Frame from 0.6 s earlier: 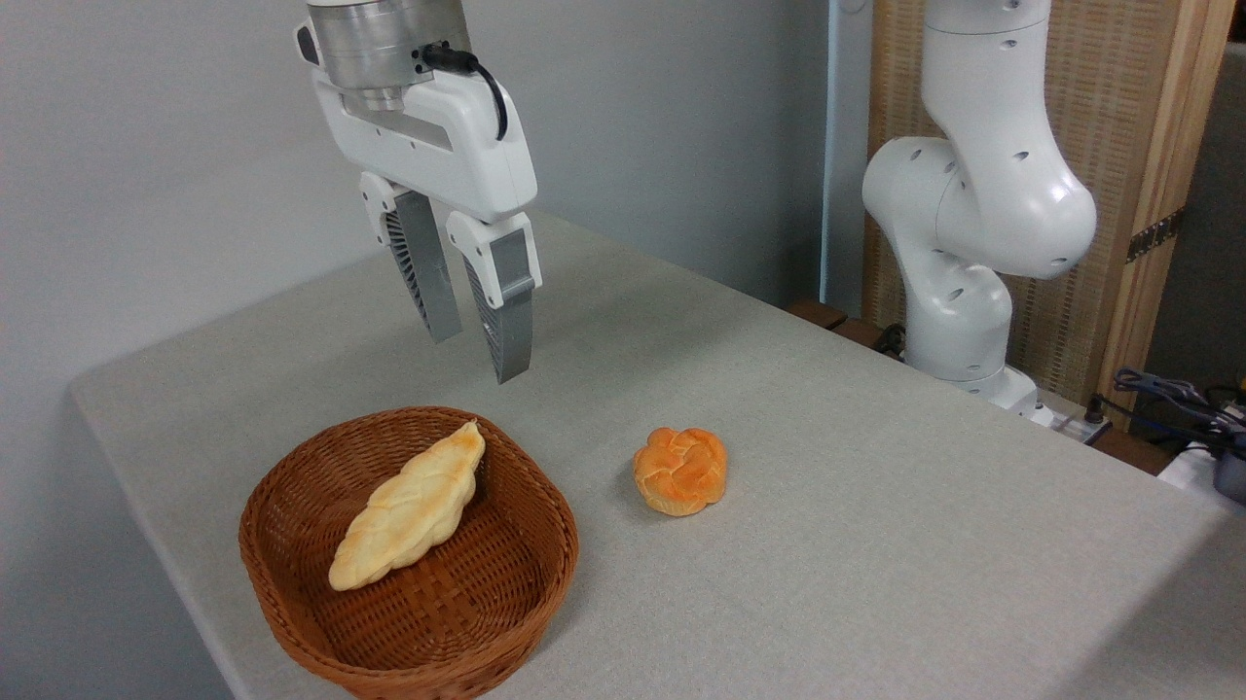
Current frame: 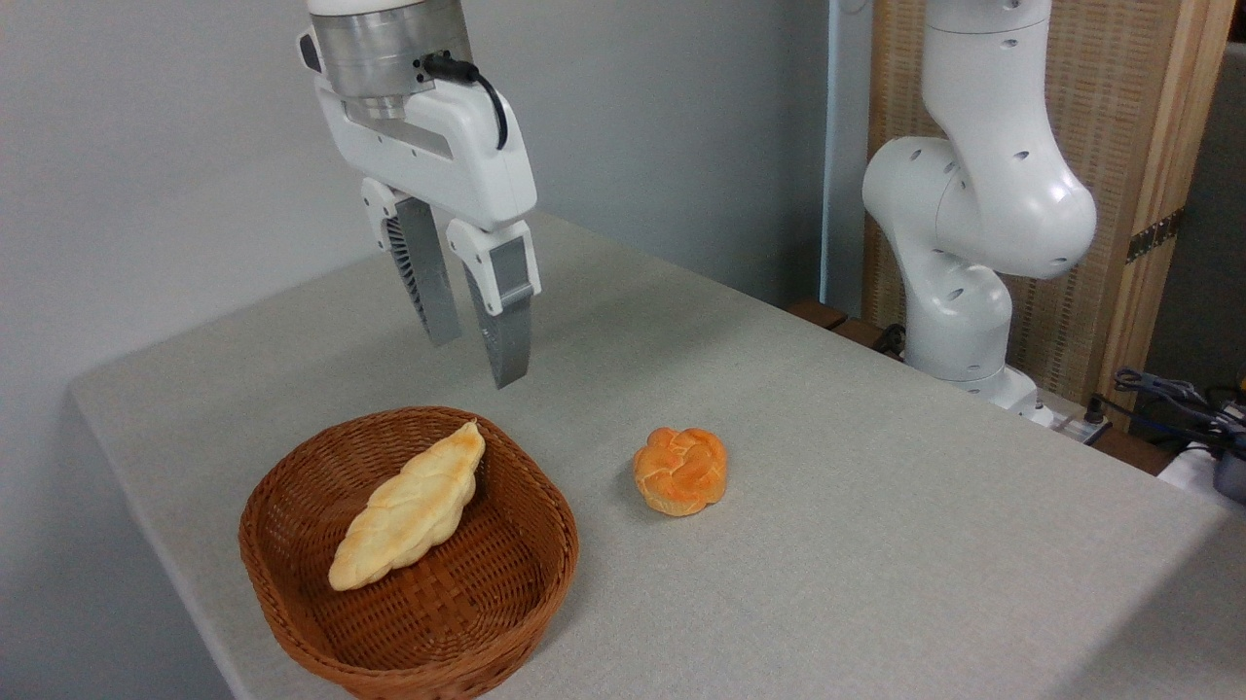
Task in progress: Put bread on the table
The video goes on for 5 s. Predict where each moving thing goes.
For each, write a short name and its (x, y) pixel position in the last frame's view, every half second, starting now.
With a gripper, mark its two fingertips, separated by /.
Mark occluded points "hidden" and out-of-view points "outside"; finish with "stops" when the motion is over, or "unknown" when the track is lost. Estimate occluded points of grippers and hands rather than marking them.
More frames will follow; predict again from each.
long pale braided bread: (409, 509) (409, 509) (409, 509) (409, 509) (409, 509) (399, 512) (390, 502) (480, 462) (614, 388) (615, 359) (660, 412)
robot gripper: (448, 340)/(510, 381) (422, 395)/(490, 433) (396, 449)/(470, 485) (380, 478)/(454, 513) (384, 482)/(454, 519) (391, 482)/(436, 507) (385, 466)/(428, 491) (475, 424)/(515, 449) (610, 350)/(648, 384) (597, 308)/(634, 349) (578, 300)/(629, 349)

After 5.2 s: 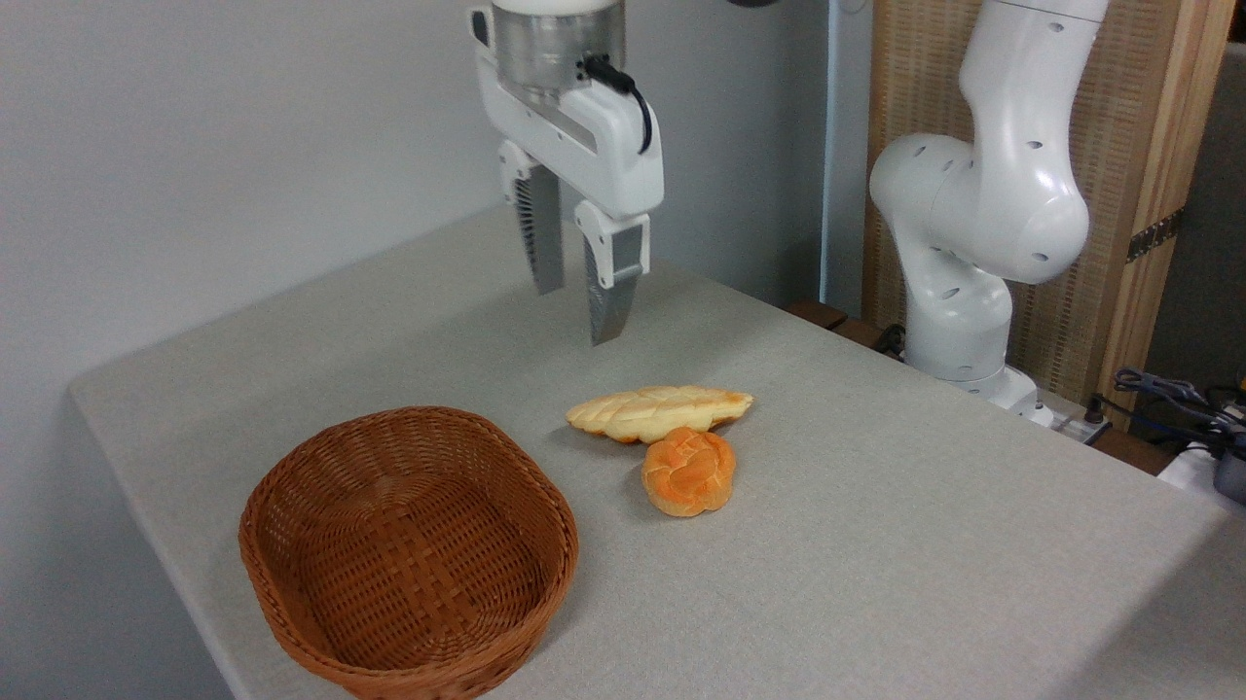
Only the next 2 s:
robot gripper: (551, 290)/(605, 340) (477, 299)/(541, 348) (469, 304)/(535, 351) (467, 313)/(530, 355) (475, 324)/(537, 364)

